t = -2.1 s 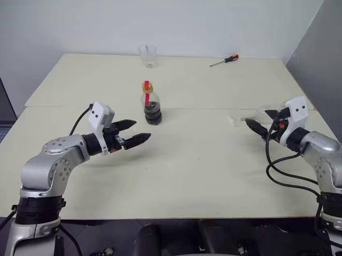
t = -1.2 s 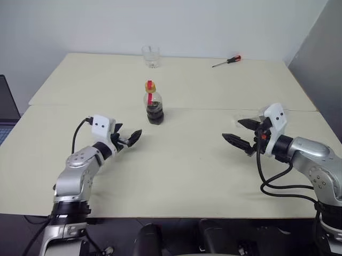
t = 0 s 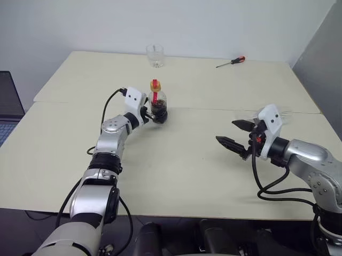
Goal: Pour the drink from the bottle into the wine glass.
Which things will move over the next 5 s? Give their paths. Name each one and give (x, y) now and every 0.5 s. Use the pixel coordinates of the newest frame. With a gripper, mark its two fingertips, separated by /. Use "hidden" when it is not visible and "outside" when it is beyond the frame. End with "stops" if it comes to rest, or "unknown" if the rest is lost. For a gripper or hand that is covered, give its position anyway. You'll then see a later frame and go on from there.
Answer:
plastic bottle of dark drink: (158, 104) (158, 104) (165, 105) (186, 115) (191, 120) (196, 126) (199, 130) (204, 132) (205, 131) stops
yellow bottle cap with red tape: (155, 85) (155, 85) (163, 85) (190, 94) (194, 101) (197, 106) (201, 108) (208, 110) (210, 110) stops
left gripper: (150, 98)/(166, 107) (155, 99)/(170, 106) (165, 100)/(175, 105) (186, 111)/(197, 116) (191, 116)/(201, 122) (197, 122)/(206, 129) (208, 126)/(212, 137) (213, 129)/(216, 139) (214, 128)/(218, 138) stops
right gripper: (215, 137)/(231, 122) (218, 137)/(235, 122) (208, 100)/(229, 87) (187, 93)/(213, 80) (190, 92)/(213, 82) (197, 96)/(215, 87) (214, 114)/(228, 98) (202, 114)/(220, 94) (198, 114)/(217, 97) (200, 113)/(212, 102) (201, 110)/(211, 101)

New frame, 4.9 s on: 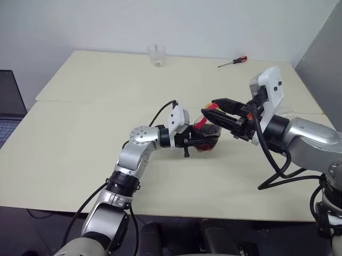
plastic bottle of dark drink: (207, 131) (208, 132) (211, 137) (213, 135) (214, 133) (210, 129) (210, 129) (211, 129) (211, 128) (209, 125) (206, 128)
yellow bottle cap with red tape: (212, 109) (213, 111) (216, 116) (218, 113) (218, 112) (215, 108) (217, 108) (218, 108) (219, 107) (215, 103) (210, 107)
left gripper: (215, 127)/(219, 137) (216, 129)/(220, 139) (219, 133)/(222, 143) (221, 132)/(225, 141) (221, 129)/(225, 139) (215, 124)/(220, 133) (216, 124)/(221, 133) (218, 124)/(222, 133) (218, 123)/(223, 132) (216, 121)/(221, 129) (213, 124)/(217, 132)
right gripper: (201, 110)/(212, 101) (204, 113)/(210, 104) (210, 122)/(209, 110) (212, 127)/(211, 104) (222, 106)/(230, 81) (213, 90)/(238, 74) (211, 98)/(232, 86) (208, 106)/(225, 99) (210, 107)/(220, 102) (208, 106)/(213, 97) (205, 111)/(206, 100)

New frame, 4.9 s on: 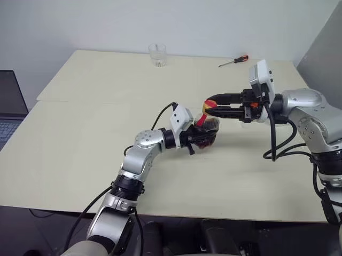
plastic bottle of dark drink: (206, 127) (205, 131) (212, 130) (214, 129) (214, 129) (215, 133) (217, 134) (216, 133) stops
yellow bottle cap with red tape: (210, 107) (208, 111) (215, 110) (217, 108) (218, 109) (220, 112) (224, 113) stops
left gripper: (213, 123)/(217, 131) (212, 126)/(217, 134) (219, 127)/(224, 136) (221, 125)/(226, 133) (221, 125)/(226, 134) (222, 128)/(227, 137) (223, 130)/(228, 138) (222, 129)/(227, 138) (221, 129)/(225, 137) stops
right gripper: (205, 110)/(207, 99) (204, 115)/(204, 104) (205, 127)/(201, 100) (207, 111)/(218, 84) (199, 99)/(222, 81) (201, 98)/(225, 84) (210, 108)/(233, 93) (218, 119)/(239, 101) (213, 114)/(234, 99) (208, 106)/(229, 94) (210, 110)/(231, 97)

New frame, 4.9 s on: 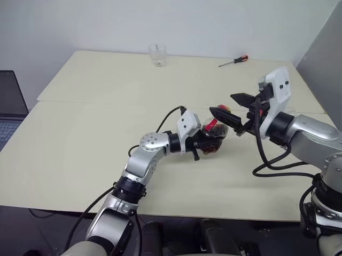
plastic bottle of dark drink: (215, 132) (213, 132) (212, 131) (212, 130) (212, 128) (212, 127) (211, 127) stops
yellow bottle cap with red tape: (223, 111) (221, 112) (220, 110) (220, 109) (221, 107) (221, 106) (219, 105) stops
left gripper: (220, 129)/(224, 138) (219, 129)/(223, 138) (217, 127)/(221, 137) (217, 127)/(221, 136) (217, 126)/(222, 135) (217, 125)/(222, 134) (216, 124)/(221, 133) stops
right gripper: (209, 108)/(230, 95) (215, 117)/(235, 102) (209, 112)/(229, 96) (210, 111)/(230, 97) (211, 110)/(231, 98) (211, 113)/(230, 101) (210, 112)/(226, 102) (211, 111)/(223, 102) (211, 108)/(222, 102) (208, 109)/(222, 100) (204, 110)/(222, 99)

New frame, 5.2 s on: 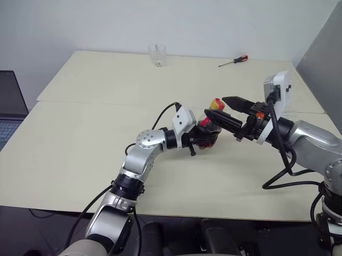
plastic bottle of dark drink: (209, 127) (210, 126) (211, 125) (214, 124) (217, 123) (215, 127) (213, 124) (211, 122) (209, 120) (208, 121) (208, 123)
yellow bottle cap with red tape: (217, 106) (218, 106) (219, 106) (223, 103) (228, 103) (224, 111) (221, 106) (218, 102) (215, 97) (235, 98) (261, 100)
right gripper: (204, 110)/(222, 98) (207, 108)/(220, 99) (209, 106)/(220, 100) (214, 102)/(225, 97) (220, 103)/(231, 96) (216, 116)/(218, 105) (213, 110)/(215, 99) (210, 104)/(213, 94) (207, 98)/(211, 90) (227, 98)/(232, 91) (252, 99)/(259, 94)

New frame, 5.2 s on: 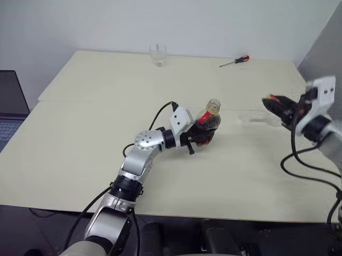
plastic bottle of dark drink: (207, 124) (174, 105) (142, 99) (120, 105) (107, 114) (109, 113) (110, 113) (108, 113) (105, 114) (102, 115) (102, 115)
yellow bottle cap with red tape: (271, 101) (294, 153) (291, 156) (291, 156) (291, 156) hidden hidden hidden hidden hidden hidden
left gripper: (211, 122)/(216, 130) (172, 104)/(183, 109) (137, 100)/(151, 104) (114, 105)/(129, 105) (98, 112)/(122, 110) (110, 130)/(133, 132) (123, 148)/(144, 153) (153, 131)/(171, 143) (166, 121)/(182, 137) (177, 112)/(191, 131) (176, 110)/(191, 128)
right gripper: (262, 99)/(270, 95) (289, 147)/(301, 146) (280, 134)/(307, 133) (264, 112)/(290, 106) (252, 117)/(276, 110) (247, 117)/(270, 111) (242, 118)/(265, 112) (248, 110)/(270, 108) (252, 108)/(274, 108) (255, 106)/(278, 108) (253, 104)/(276, 106)

